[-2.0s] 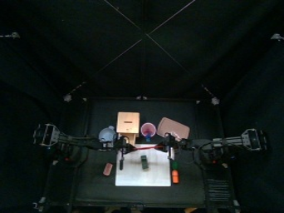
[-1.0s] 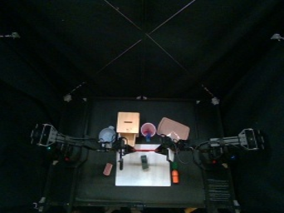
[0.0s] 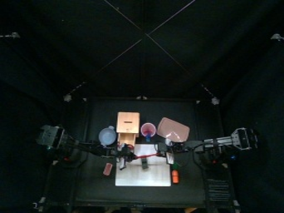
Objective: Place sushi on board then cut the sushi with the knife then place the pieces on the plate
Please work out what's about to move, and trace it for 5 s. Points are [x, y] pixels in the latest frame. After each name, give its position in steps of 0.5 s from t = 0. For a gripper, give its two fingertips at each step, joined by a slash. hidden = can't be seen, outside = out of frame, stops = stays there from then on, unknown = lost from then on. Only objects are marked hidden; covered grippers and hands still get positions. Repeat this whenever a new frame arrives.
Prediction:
red toy knife: [148, 156] [148, 156] [148, 156] [148, 157] [147, 157] [147, 158] [146, 159] [148, 160] [149, 162] stops
robot's left gripper: [136, 160]/[136, 163] [138, 162]/[138, 164] [138, 161]/[137, 163] [137, 161]/[137, 163] [137, 161]/[137, 163] [137, 161]/[137, 164] [137, 163]/[136, 165] [137, 164]/[137, 166] [138, 166]/[137, 169] stops
robot's right gripper: [157, 154]/[157, 152] [157, 154]/[157, 152] [157, 154]/[157, 152] [157, 155]/[157, 153] [157, 155]/[157, 153] [157, 156]/[157, 154] [156, 158]/[155, 156] [156, 159]/[156, 156] stops

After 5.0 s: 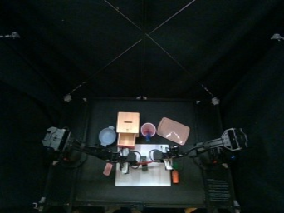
red toy knife: [148, 162] [148, 162] [148, 163] [148, 164] [150, 164] [149, 167] [148, 167] [148, 168] [148, 169] [148, 169] [150, 165]
robot's right gripper: [157, 161]/[157, 159] [157, 161]/[157, 159] [157, 161]/[157, 159] [157, 163]/[156, 161] [158, 163]/[157, 161] [158, 166]/[158, 164] [158, 166]/[158, 164] [158, 166]/[157, 164] [158, 168]/[157, 166] [158, 168]/[157, 166] [158, 164]/[158, 162]

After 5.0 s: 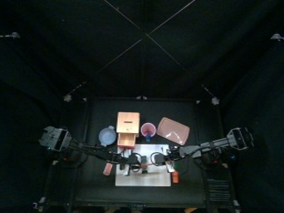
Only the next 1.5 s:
red toy knife: [150, 165] [154, 161] [158, 157] [162, 153]
robot's left gripper: [141, 164]/[139, 170] [141, 160]/[140, 169] [140, 157]/[139, 167] [140, 156]/[138, 165]
robot's right gripper: [158, 164]/[158, 162] [161, 164]/[160, 162] [170, 161]/[170, 159] [169, 160]/[170, 159]

